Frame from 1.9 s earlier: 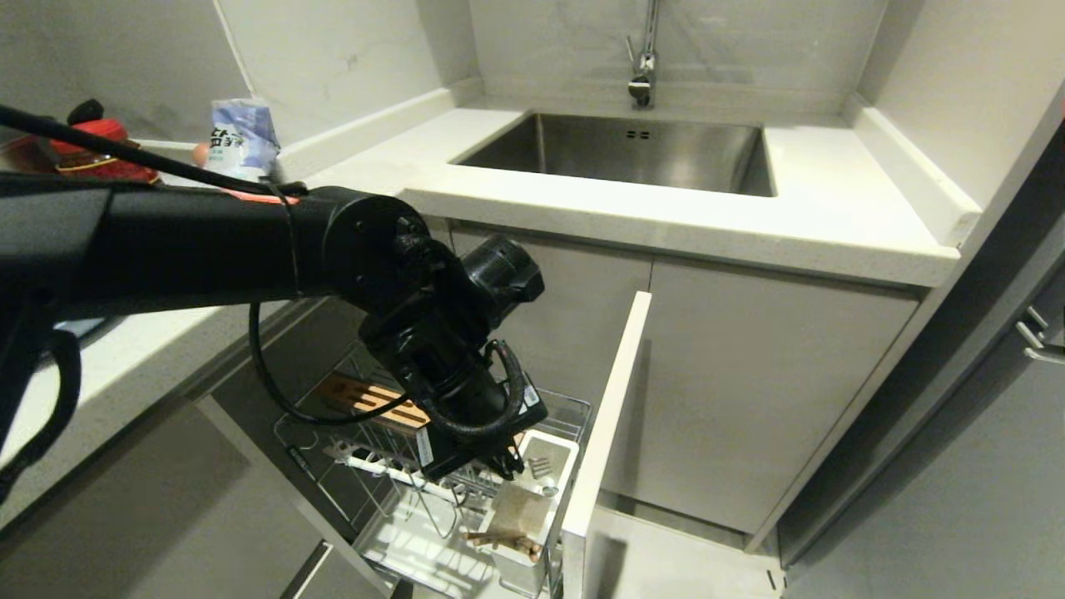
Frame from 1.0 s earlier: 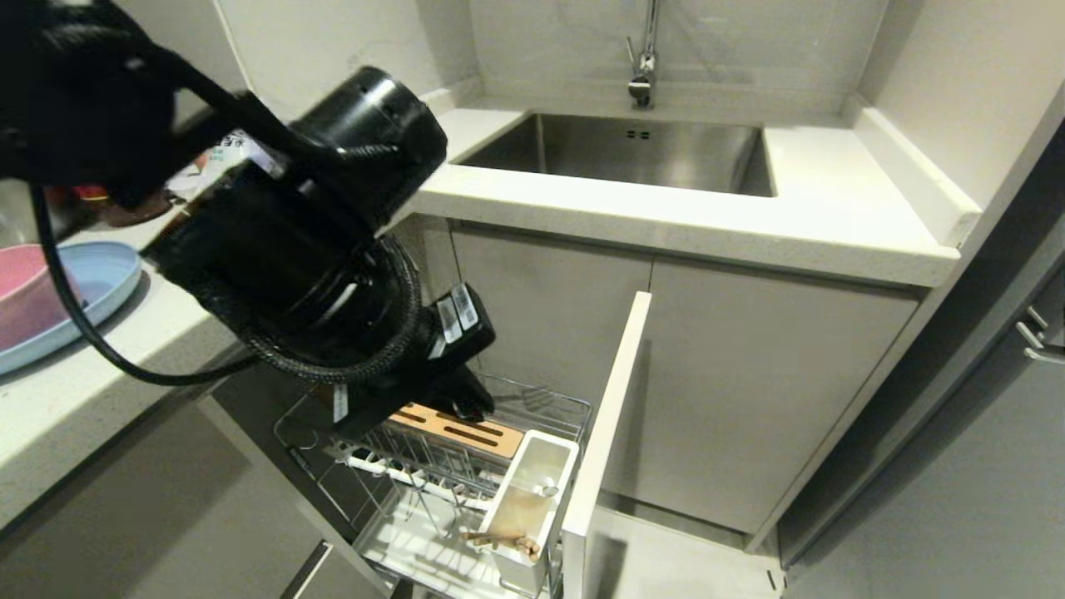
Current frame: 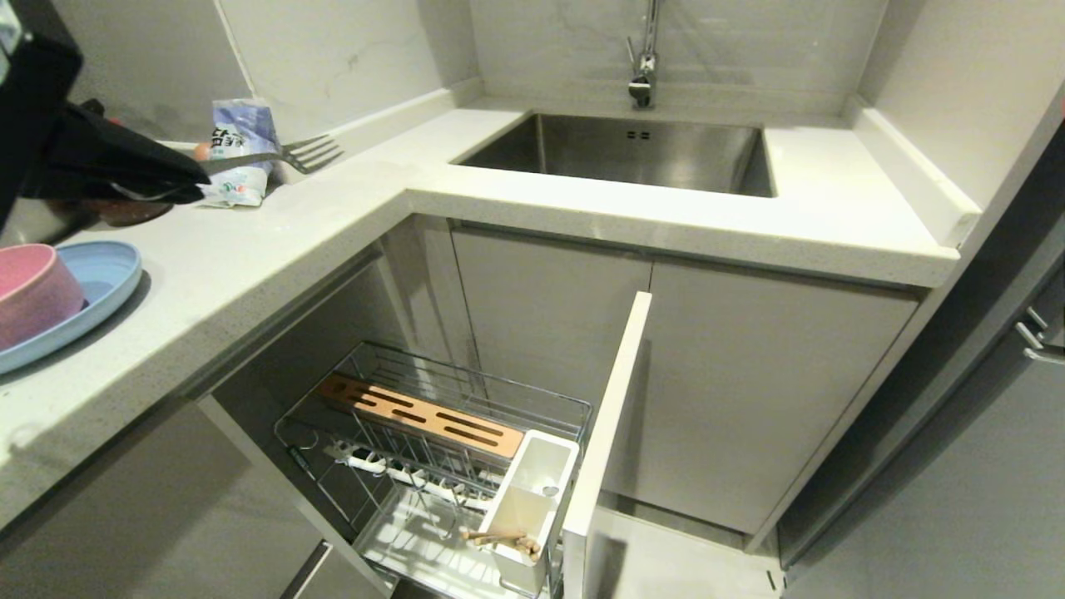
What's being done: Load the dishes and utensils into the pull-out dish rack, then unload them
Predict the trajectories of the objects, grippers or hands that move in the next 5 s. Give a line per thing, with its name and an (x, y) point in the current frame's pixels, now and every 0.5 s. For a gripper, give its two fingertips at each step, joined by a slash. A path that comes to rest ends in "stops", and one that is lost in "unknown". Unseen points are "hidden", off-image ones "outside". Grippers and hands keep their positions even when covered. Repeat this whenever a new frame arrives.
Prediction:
pink bowl: (17, 295) (17, 295) (17, 295) (17, 295) (17, 295) (21, 293) (29, 290) (36, 288) stops
robot's left gripper: (202, 185)/(205, 181) outside outside outside outside outside outside outside outside outside outside

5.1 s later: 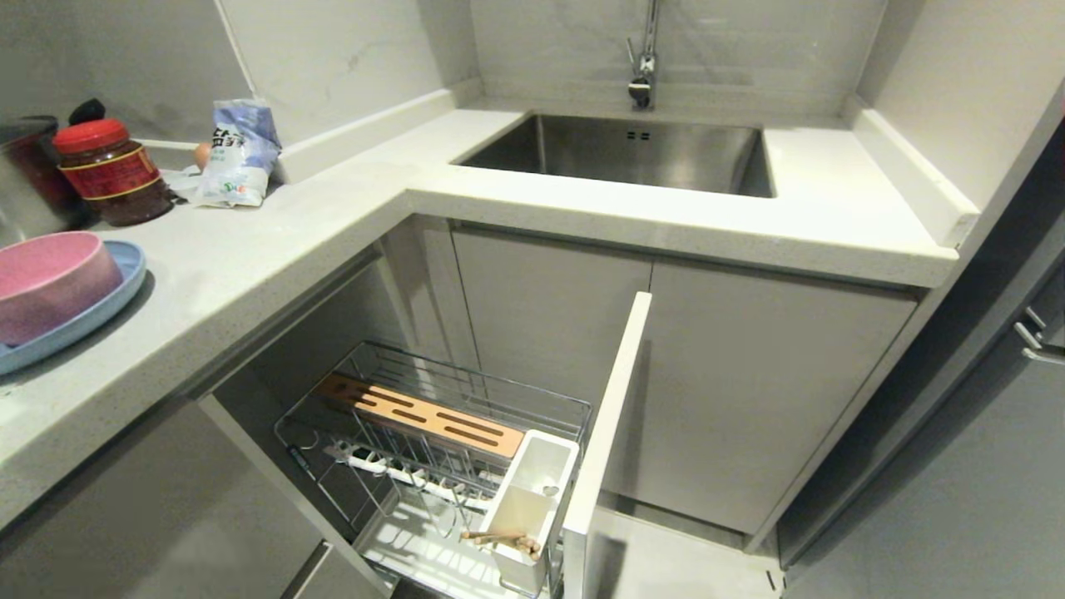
wooden chopstick: (503, 541) (503, 541) (503, 541) (503, 541) (503, 541) (503, 541) (503, 541) (502, 541) (499, 537) (491, 531) (477, 517)
wooden chopstick: (522, 546) (522, 546) (522, 546) (522, 546) (522, 546) (522, 546) (522, 546) (524, 544) (541, 516) stops
robot's left gripper: outside (277, 176)/(278, 175) (374, 385)/(422, 381) (407, 470)/(478, 476) (415, 511)/(491, 524) (419, 531)/(500, 550) (423, 542)/(505, 564) (450, 542)/(502, 555) (484, 545)/(488, 546) (470, 549)/(475, 550) (459, 537)/(464, 538)

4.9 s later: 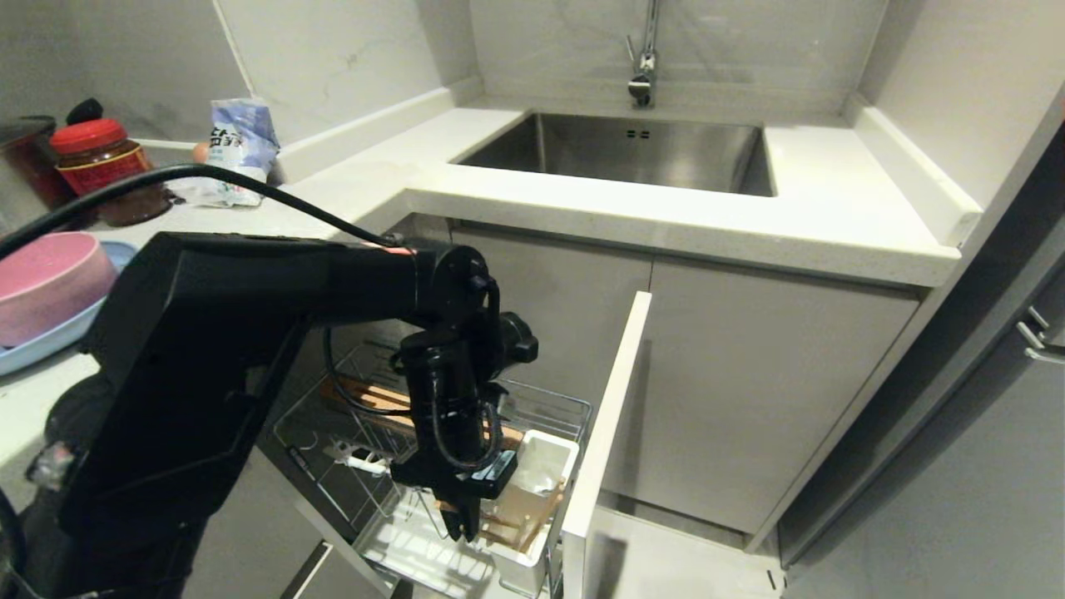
wooden chopstick: (481, 519) (450, 500) (418, 466) (297, 388) (145, 196) hidden hidden hidden (6, 222) (12, 237) (15, 246)
robot's left gripper: (460, 539)/(465, 540) (430, 528)/(435, 529) (400, 498)/(406, 500) (291, 435)/(297, 437) (69, 253)/(76, 251) outside outside outside outside outside outside

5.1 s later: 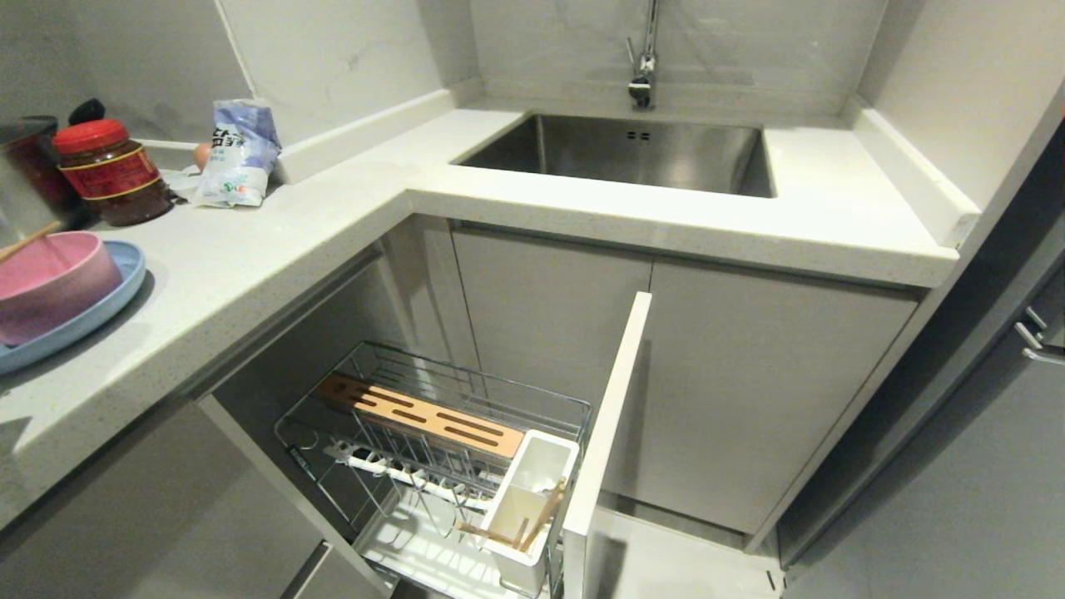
wooden chopstick: (15, 246) (14, 252) (7, 283) hidden hidden hidden hidden hidden hidden hidden hidden
robot's left gripper: outside outside outside outside/(7, 341) outside (143, 170)/(145, 169) (340, 399)/(359, 395) (365, 516)/(440, 517) (405, 558)/(491, 560) (407, 562)/(496, 562) (450, 543)/(491, 539)

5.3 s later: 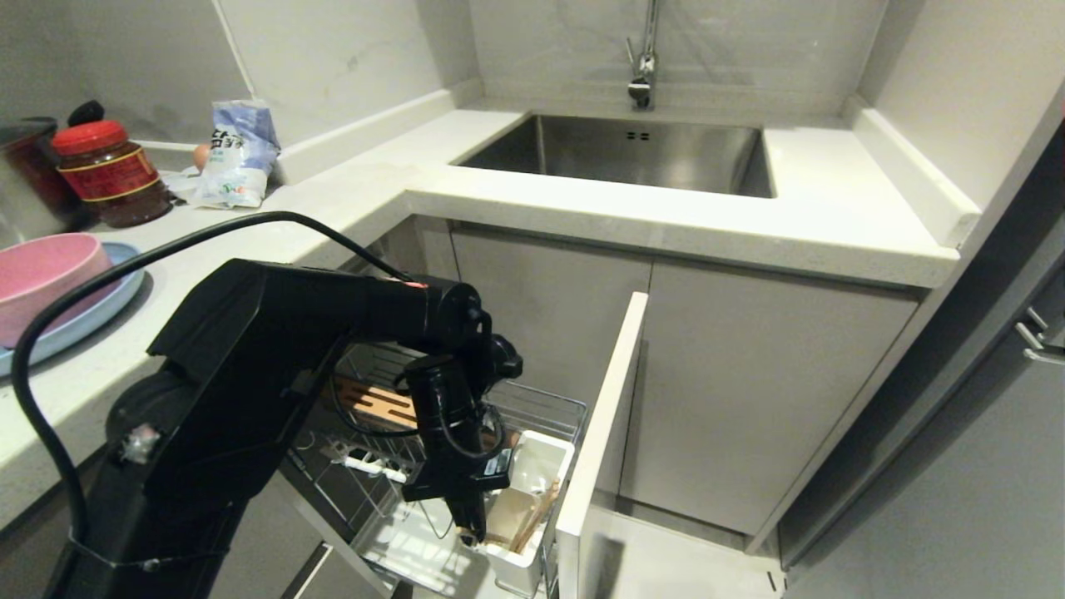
wooden chopstick: (491, 539) (475, 539) (462, 515) (414, 467) (277, 379) (186, 321) hidden hidden hidden hidden hidden
robot's left gripper: (472, 542)/(474, 542) (457, 558)/(459, 557) (447, 537)/(449, 537) (406, 500)/(408, 500) (273, 448)/(276, 448) (94, 320)/(97, 319) outside outside outside outside outside

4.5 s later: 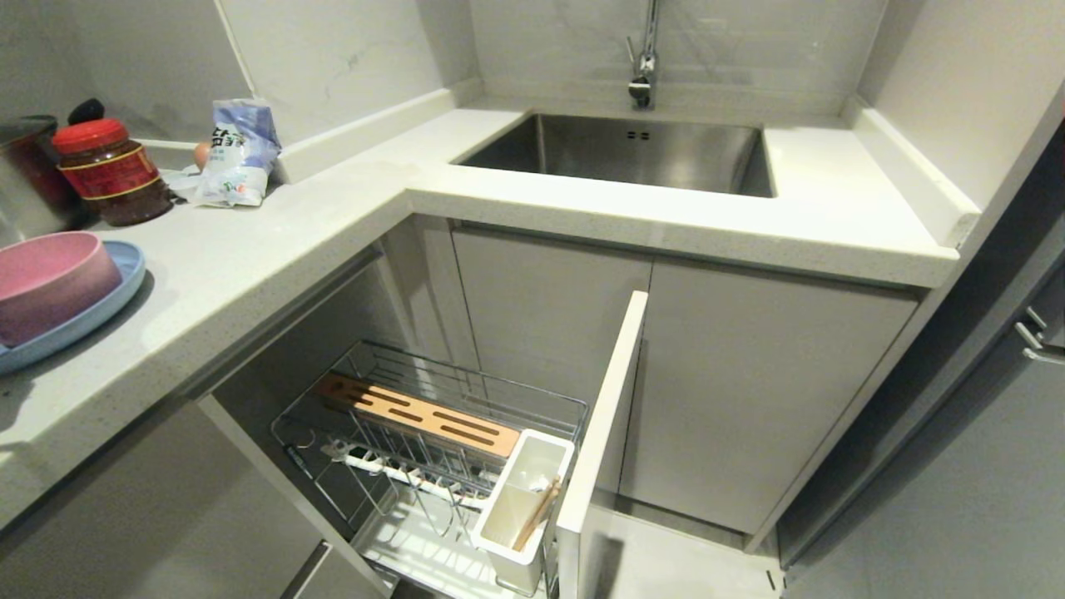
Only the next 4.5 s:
robot's left gripper: outside outside outside outside (5, 86)/(8, 84) (337, 279)/(339, 278) (440, 424)/(492, 396) (468, 488)/(540, 454) (475, 520)/(554, 483) (449, 543)/(540, 513)

